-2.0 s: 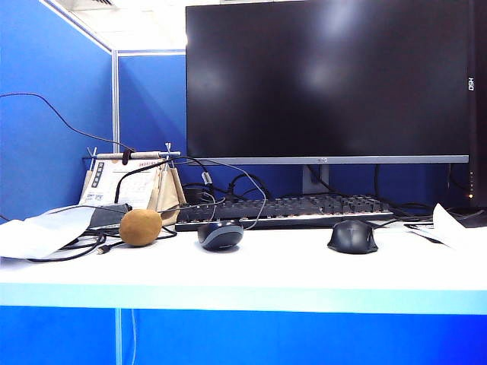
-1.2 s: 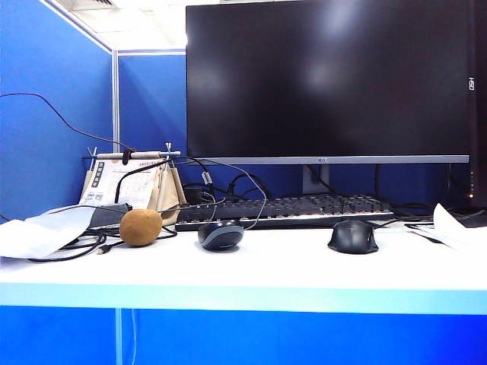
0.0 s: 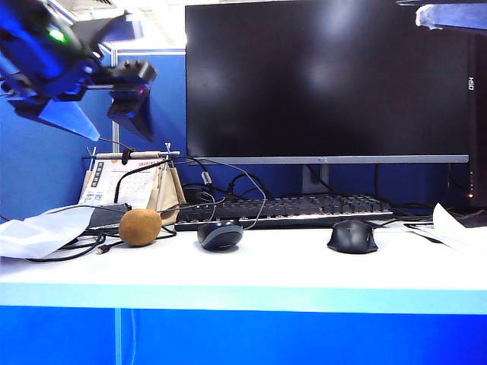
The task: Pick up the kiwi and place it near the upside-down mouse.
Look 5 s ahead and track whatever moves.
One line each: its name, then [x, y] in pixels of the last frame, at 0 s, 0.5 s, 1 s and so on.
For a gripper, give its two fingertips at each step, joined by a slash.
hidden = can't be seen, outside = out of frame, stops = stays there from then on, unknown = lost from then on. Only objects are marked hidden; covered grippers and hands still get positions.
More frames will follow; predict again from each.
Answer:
brown kiwi: [140, 227] [140, 227] [140, 227] [140, 227] [142, 226] [145, 227] [149, 227] [150, 227] [143, 210] [196, 174] [193, 199]
robot's left gripper: [99, 138]/[151, 140] [103, 157]/[146, 156] [118, 197]/[157, 199] [124, 211]/[164, 212] [125, 238]/[165, 240] [134, 223]/[173, 225] [131, 232]/[170, 235] [140, 234]/[159, 236] [134, 220]/[153, 221] [173, 183]/[193, 178] [197, 206]/[218, 205]
robot's right gripper: outside/[419, 18] [389, 16]/[411, 41] [393, 33]/[420, 56] [395, 43]/[421, 65] [395, 49]/[422, 70] [396, 56]/[423, 76] [390, 79]/[418, 97] [388, 73]/[416, 91] [388, 70]/[416, 89] [390, 49]/[419, 67] [390, 50]/[419, 68]

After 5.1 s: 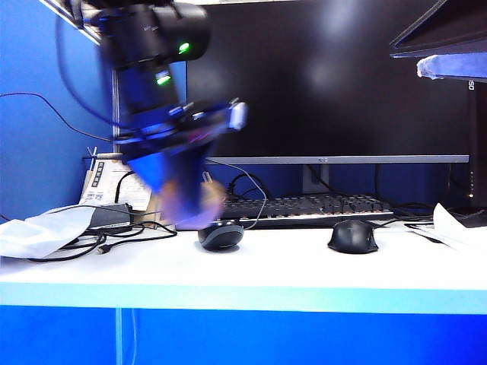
brown kiwi: [192, 204] [203, 196] [210, 233] [207, 237] [205, 240] [197, 243] [195, 243] [189, 241] [192, 242] stops
robot's left gripper: [179, 212]/[199, 214] [192, 202]/[210, 205] [199, 240]/[217, 244] [196, 245]/[215, 250] [195, 246]/[213, 251] [183, 243]/[209, 252] [171, 238]/[204, 253] [172, 210]/[210, 226] [168, 112]/[203, 116] outside outside
robot's right gripper: [390, 50]/[419, 68] [390, 51]/[419, 70] [390, 52]/[419, 70] [390, 52]/[419, 70] [390, 53]/[419, 71] [391, 62]/[420, 80] [391, 62]/[420, 80] [391, 63]/[420, 80] [395, 66]/[426, 82] [453, 16]/[461, 20] outside

